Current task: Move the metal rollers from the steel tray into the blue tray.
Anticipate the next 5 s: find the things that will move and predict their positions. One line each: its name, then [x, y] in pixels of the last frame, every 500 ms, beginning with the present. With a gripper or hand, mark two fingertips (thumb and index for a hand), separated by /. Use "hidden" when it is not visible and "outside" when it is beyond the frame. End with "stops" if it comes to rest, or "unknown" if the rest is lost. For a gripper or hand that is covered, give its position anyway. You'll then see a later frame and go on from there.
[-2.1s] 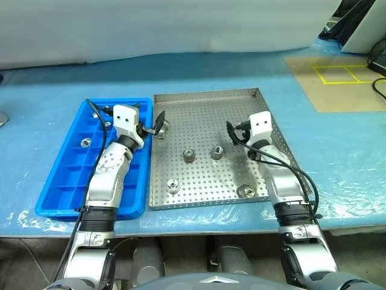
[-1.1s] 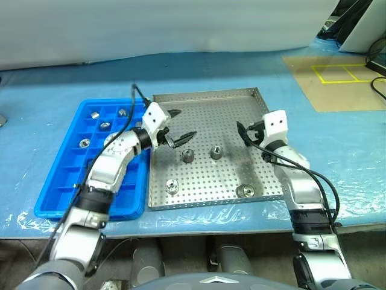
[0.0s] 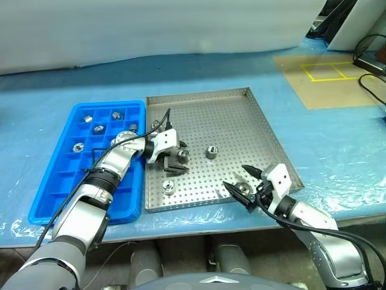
metal roller: [183, 156] [184, 157] [187, 158] [188, 157] [189, 156] [190, 154] [191, 154] [192, 153] [190, 151] [180, 151] [170, 149]
metal roller: [212, 152] [209, 149] [205, 147] [202, 149] [199, 150] [199, 149] [200, 148] [200, 147] [198, 145] [188, 144] [178, 142]
metal roller: [169, 188] [171, 184] [171, 185] [166, 192] [166, 191] [171, 186] [175, 181] [177, 179] [176, 179] [172, 180] [171, 180]
metal roller: [242, 189] [238, 181] [235, 176] [233, 177] [231, 176] [232, 169] [240, 163] [244, 160] [244, 161] [241, 163] [242, 164]
perforated steel tray: [212, 149] [210, 146] [206, 145] [201, 147] [199, 144] [200, 139] [206, 136] stops
left gripper: [188, 146]/[189, 169] [187, 151]/[190, 169] [187, 152]/[191, 165] [189, 151]/[193, 164] [189, 150]/[193, 162] [190, 149]/[194, 160] [191, 149]/[196, 160] [191, 148]/[196, 160] [190, 146]/[194, 158] [180, 145]/[184, 157] [170, 144]/[175, 155]
right gripper: [223, 182]/[242, 166] [231, 172]/[249, 157] [235, 163]/[253, 149] [234, 164]/[251, 150] [236, 160]/[250, 149] [239, 153]/[251, 144] [243, 141]/[254, 126] [237, 133]/[253, 116] [229, 129]/[249, 115] [224, 122]/[244, 110] [216, 125]/[234, 114]

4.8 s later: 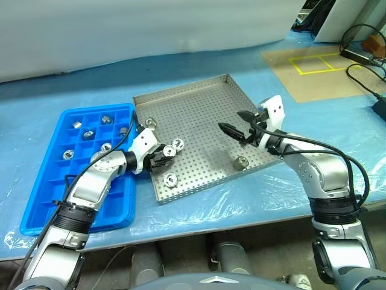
metal roller: [169, 152] [171, 146] [194, 132] [196, 136] stops
metal roller: [178, 145] [179, 138] [206, 124] [208, 128] [210, 130] [211, 128] [211, 129] [209, 129] stops
left gripper: [169, 146]/[174, 158] [170, 140]/[176, 152] [193, 126]/[201, 138] [194, 130]/[203, 142] [196, 132]/[205, 144] [198, 131]/[207, 143] [198, 130]/[207, 143] [196, 129]/[205, 142] stops
right gripper: [218, 124]/[236, 112] [212, 127]/[230, 115] [202, 138]/[214, 124] [202, 138]/[215, 125] [201, 138]/[215, 127] [197, 128]/[209, 122] [210, 129]/[214, 127] [209, 127]/[212, 128] [210, 124]/[214, 126] [217, 118]/[220, 121] [213, 120]/[218, 127]

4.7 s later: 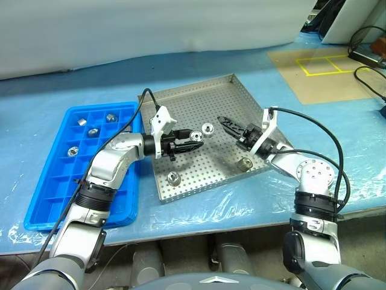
metal roller: [196, 137] [196, 137] [196, 137] [196, 137] [196, 139] [194, 137] [190, 134] [188, 132] [180, 130] [172, 127] [124, 130]
metal roller: [207, 130] [207, 130] [207, 130] [207, 131] [207, 132] hidden hidden hidden hidden [239, 129] [244, 130]
left gripper: [195, 131]/[204, 143] [195, 131]/[204, 143] [195, 131]/[204, 143] [195, 131]/[204, 144] [194, 133]/[203, 146] [192, 132]/[201, 143] [189, 129]/[198, 140] [186, 127]/[196, 138] [178, 124]/[188, 135] [170, 122]/[180, 132] [120, 126]/[134, 134]
right gripper: [217, 117]/[223, 126] [211, 122]/[215, 128] [204, 126]/[208, 131] [201, 123]/[205, 130] [201, 126]/[204, 131] [209, 127]/[213, 130] [217, 128]/[224, 128] [224, 129]/[232, 127] [227, 122]/[239, 119] [231, 116]/[246, 110] [191, 109]/[200, 101]

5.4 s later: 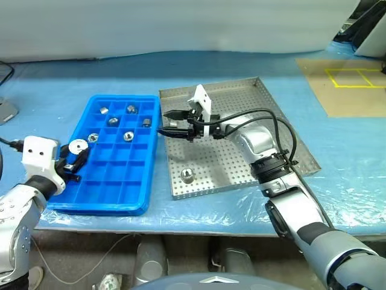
metal roller: [78, 147] [75, 161] [77, 169] [80, 169] hidden [52, 192] [60, 187] [60, 188] [55, 190] hidden hidden
metal roller: [188, 176] [188, 176] [188, 175] [188, 174] [173, 176] [169, 176] [171, 175] [172, 169] [154, 148] [111, 144] [90, 141]
metal roller: hidden hidden hidden [259, 172] [242, 163] [239, 161] [239, 162] [241, 163] [245, 165] [253, 168] hidden
perforated steel tray: [229, 138] [229, 138] [230, 138] [229, 138] [210, 135] [206, 135] [208, 136] [209, 137] [213, 137] [228, 138] [238, 140]
left gripper: [69, 145]/[89, 149] [66, 159]/[86, 161] [85, 144]/[105, 150] [109, 114]/[130, 126] [171, 147]/[177, 167] [176, 164]/[176, 186] [177, 168]/[176, 183] [177, 160]/[177, 175] [156, 140]/[160, 153] [109, 136]/[121, 145] [91, 135]/[108, 141]
right gripper: [157, 130]/[163, 115] [160, 135]/[166, 120] [169, 131]/[177, 117] [178, 126]/[187, 112] [210, 135]/[223, 124] [218, 145]/[232, 135] [218, 144]/[232, 135] [216, 141]/[230, 132] [190, 144]/[196, 131] [163, 146]/[165, 129] [159, 151]/[161, 135]

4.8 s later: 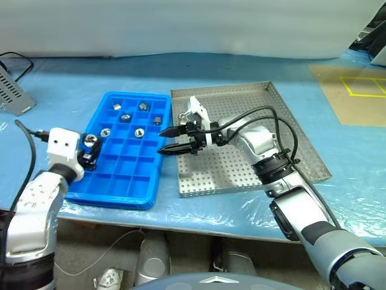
metal roller: hidden hidden hidden [72, 176] [57, 189] [53, 196] [53, 197] [54, 197] [55, 198] [55, 199] [53, 201]
metal roller: [90, 141] hidden hidden [93, 155] [80, 166] [76, 171] [75, 172] [76, 173] [77, 173] [77, 174] [74, 175]
metal roller: hidden hidden [264, 175] [254, 167] [240, 162] [238, 161] [239, 162] [239, 163] [241, 164] [241, 166] [239, 162]
perforated steel tray: [239, 140] [237, 140] [236, 139] [223, 136] [207, 136] [204, 136] [204, 136] [205, 136] [206, 137] [206, 138] [203, 138]
left gripper: [84, 135]/[101, 140] [101, 134]/[119, 142] [117, 134]/[136, 144] [169, 123]/[182, 138] [217, 142]/[223, 161] [235, 147]/[239, 167] [236, 151]/[238, 170] [237, 152]/[240, 171] [238, 154]/[242, 173] [239, 157]/[242, 174] [238, 156]/[242, 168]
right gripper: [157, 152]/[158, 135] [163, 150]/[165, 134] [168, 149]/[173, 134] [201, 134]/[210, 121] [230, 141]/[243, 130] [238, 148]/[253, 139] [242, 152]/[258, 144] [243, 158]/[259, 149] [243, 163]/[260, 155] stops

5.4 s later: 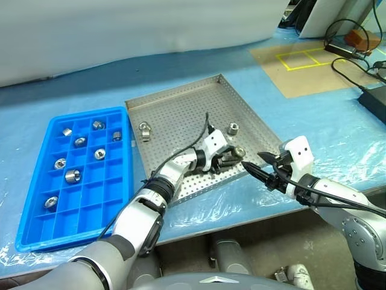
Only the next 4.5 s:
metal roller: [51, 202] hidden hidden hidden hidden [87, 169] hidden hidden [63, 184] [63, 184]
metal roller: [72, 176] [84, 168] [100, 156] [110, 150] [109, 150] [109, 150] hidden hidden [87, 162] hidden
metal roller: [238, 153] [197, 141] [151, 135] [114, 139] [106, 166] [98, 193] hidden hidden [35, 144] [143, 161]
perforated steel tray: [201, 138] [212, 140] [228, 141] [238, 142] [238, 142] [237, 142] [230, 141] [220, 140] [213, 139] [212, 139]
left gripper: [237, 148]/[241, 159] [193, 136]/[203, 146] [144, 132]/[158, 140] [104, 136]/[123, 142] [91, 156]/[116, 163] [78, 176]/[110, 184] [114, 154]/[139, 166] [156, 128]/[176, 143] [167, 121]/[185, 138] [169, 121]/[186, 137]
right gripper: [242, 162]/[258, 153] [211, 158]/[223, 146] [176, 152]/[182, 137] [154, 150]/[157, 133] [156, 151]/[159, 134] [159, 153]/[160, 135] [177, 147]/[182, 131] [200, 139]/[209, 126] [210, 136]/[222, 125] [212, 135]/[223, 124]
human hand: outside outside outside outside outside outside outside [66, 198]/[73, 190] [35, 152]/[52, 147] [142, 163]/[153, 153]

